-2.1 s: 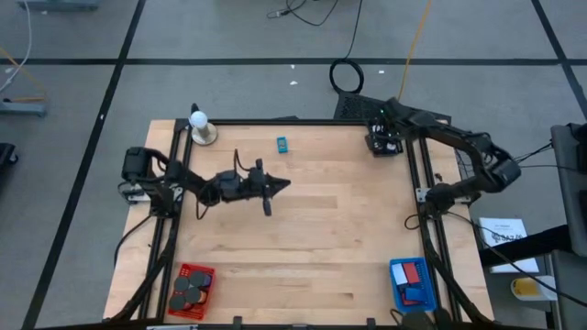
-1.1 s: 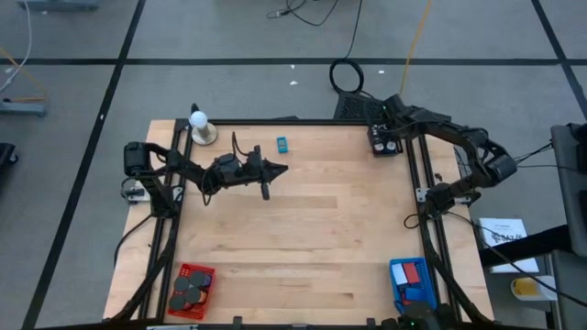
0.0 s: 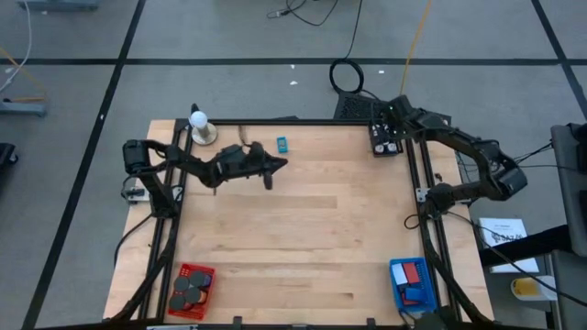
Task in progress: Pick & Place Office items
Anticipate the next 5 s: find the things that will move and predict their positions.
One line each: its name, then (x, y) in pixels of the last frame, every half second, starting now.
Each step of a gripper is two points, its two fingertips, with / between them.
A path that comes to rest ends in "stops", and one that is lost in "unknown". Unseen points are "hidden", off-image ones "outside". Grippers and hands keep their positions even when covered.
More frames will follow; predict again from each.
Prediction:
small teal box: (282, 144) hidden hidden hidden hidden hidden (294, 159) (296, 164) (295, 165) (296, 165) (314, 175)
robot's left gripper: (287, 161)/(287, 161) (285, 148)/(293, 154) (275, 140)/(292, 146) (275, 144)/(288, 150) (276, 148)/(283, 153) (276, 150)/(283, 155) (292, 162)/(293, 170) (295, 168)/(294, 177) (294, 167)/(294, 175) (294, 167)/(294, 175) (295, 167)/(294, 180)
robot's right gripper: (379, 133)/(389, 129) (363, 127)/(364, 127) (353, 129)/(353, 129) (352, 129)/(352, 129) (352, 129)/(352, 129) (348, 137)/(349, 136) (316, 158)/(317, 148) (304, 166)/(302, 153) (300, 168)/(297, 153) (292, 164)/(290, 153) (296, 166)/(295, 159)

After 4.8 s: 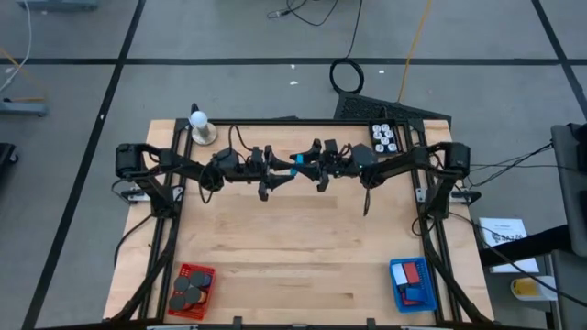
small teal box: (296, 165) (341, 190) (374, 236) hidden hidden hidden (415, 291) stops
robot's left gripper: (295, 167)/(294, 177) (295, 169)/(293, 183) (294, 174)/(293, 182) (296, 180)/(295, 186) (296, 179)/(296, 185) (296, 179)/(296, 185) (291, 176)/(291, 180) (266, 175)/(266, 175) (249, 181)/(249, 181) (238, 173)/(238, 173) (229, 168)/(229, 169)
robot's right gripper: (292, 163)/(291, 156) (326, 188)/(328, 180) (380, 254)/(382, 246) (407, 294)/(409, 285) (413, 297)/(413, 286) (416, 301)/(416, 287) (391, 272)/(391, 264) (329, 198)/(329, 198) (350, 175)/(350, 175) (361, 172)/(361, 172) (370, 167)/(370, 167)

